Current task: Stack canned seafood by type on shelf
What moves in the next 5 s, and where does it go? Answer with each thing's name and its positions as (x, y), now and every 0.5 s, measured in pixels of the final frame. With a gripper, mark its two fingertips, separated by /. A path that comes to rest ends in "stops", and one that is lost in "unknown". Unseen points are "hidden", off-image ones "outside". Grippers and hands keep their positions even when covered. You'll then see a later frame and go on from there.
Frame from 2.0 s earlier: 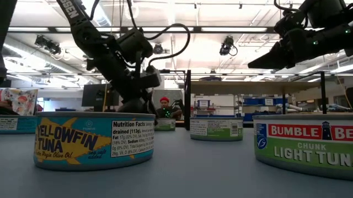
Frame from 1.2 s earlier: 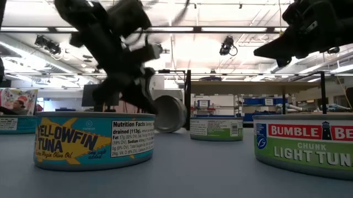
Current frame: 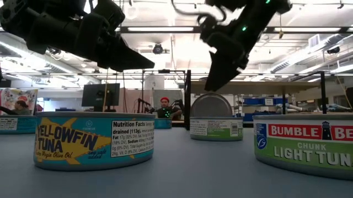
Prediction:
green tuna can: (211, 113) (210, 112) (222, 76) (243, 47) (265, 52) (272, 72) (270, 78) stops
robot's right gripper: (207, 92)/(213, 92) (211, 106)/(213, 107) (216, 64)/(219, 66) (253, 31)/(260, 33) (265, 46)/(273, 48) (270, 69)/(277, 71) (267, 72)/(277, 75) (268, 69)/(282, 73) (268, 69)/(268, 69) (249, 61)/(249, 61) (261, 74)/(261, 74)

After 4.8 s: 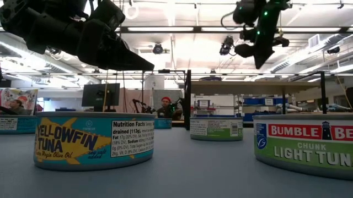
robot's right gripper: (258, 69)/(258, 69) (263, 80)/(263, 80) (269, 80)/(269, 80) (257, 69)/(257, 69) (215, 74)/(215, 74) (208, 80)/(208, 80) (216, 46)/(216, 46) (205, 77)/(205, 77) (207, 70)/(207, 70) (215, 75)/(215, 75) (213, 75)/(213, 75)

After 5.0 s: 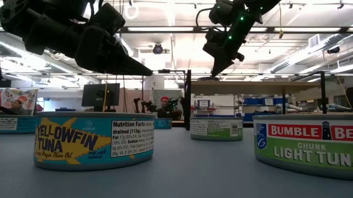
robot's right gripper: (213, 75)/(213, 75) (216, 77)/(216, 77) (213, 75)/(213, 75) (211, 75)/(211, 75) (211, 75)/(211, 75) (210, 77)/(210, 77) (209, 79)/(209, 79) (210, 78)/(210, 78) (200, 68)/(200, 68) (210, 46)/(210, 46) (230, 54)/(230, 54)

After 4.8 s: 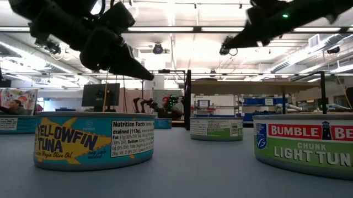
teal tuna can: (15, 124) (15, 124) (15, 124) (15, 124) (17, 124) (32, 119) (44, 121) (52, 124) (53, 124) (58, 123) (78, 116)
robot's left gripper: (153, 77)/(153, 77) (116, 79)/(115, 79) (40, 85)/(38, 86) (36, 110)/(32, 114) (40, 120)/(38, 124) (43, 122)/(43, 123) (58, 108)/(58, 108) (63, 102)/(60, 105) (59, 116)/(56, 121) (58, 120)/(58, 121) (82, 110)/(81, 111)
robot's right gripper: (226, 48)/(226, 48) (231, 46)/(231, 47) (241, 36)/(240, 38) (241, 36)/(240, 37) (241, 36)/(240, 37) (241, 36)/(240, 37) (240, 33)/(239, 33) (240, 32)/(239, 33) (239, 32)/(239, 32) (239, 32)/(239, 32) (240, 24)/(239, 26)

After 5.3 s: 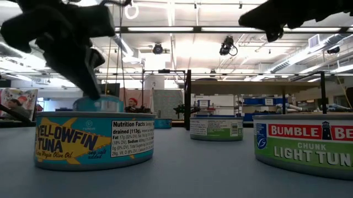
teal tuna can: (98, 107) (111, 101) (116, 99) (119, 98) (124, 95) (129, 95) (142, 99) (169, 76) (211, 27) (228, 46) (232, 67)
robot's left gripper: (99, 97)/(99, 97) (111, 88)/(111, 88) (117, 82)/(117, 82) (120, 79)/(120, 79) (130, 70)/(130, 70) (135, 63)/(132, 58) (138, 60)/(133, 54) (150, 39)/(150, 30) (162, 27)/(160, 17) (162, 31)/(161, 21) (162, 32)/(161, 22)
robot's right gripper: (240, 22)/(238, 25) (197, 47)/(197, 48) (152, 82)/(154, 70) (134, 102)/(136, 81) (134, 103)/(134, 91) (138, 97)/(138, 85) (149, 110)/(148, 100) (178, 76)/(175, 67) (220, 26)/(219, 19) (233, 51)/(232, 45) (235, 71)/(234, 66)

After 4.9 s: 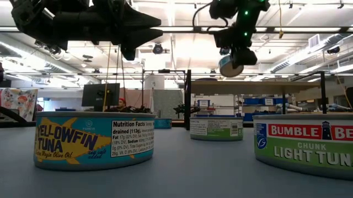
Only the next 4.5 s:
teal tuna can: (231, 66) (236, 73) (237, 76) (235, 80) stops
robot's left gripper: (162, 32)/(161, 22) (162, 32)/(161, 23) (162, 32)/(161, 23) (162, 32)/(161, 23) (162, 32)/(161, 23) (162, 32)/(161, 22) (162, 34)/(161, 25) (161, 33)/(161, 31) (161, 37)/(160, 37) (149, 60)/(149, 60)
robot's right gripper: (235, 68)/(233, 63) (239, 76)/(238, 71) (240, 82)/(239, 75) (240, 82)/(238, 75) (246, 78)/(245, 73) (244, 60)/(244, 60) (231, 61)/(231, 61) (233, 59)/(233, 59) (231, 58)/(231, 59) (232, 52)/(232, 52)

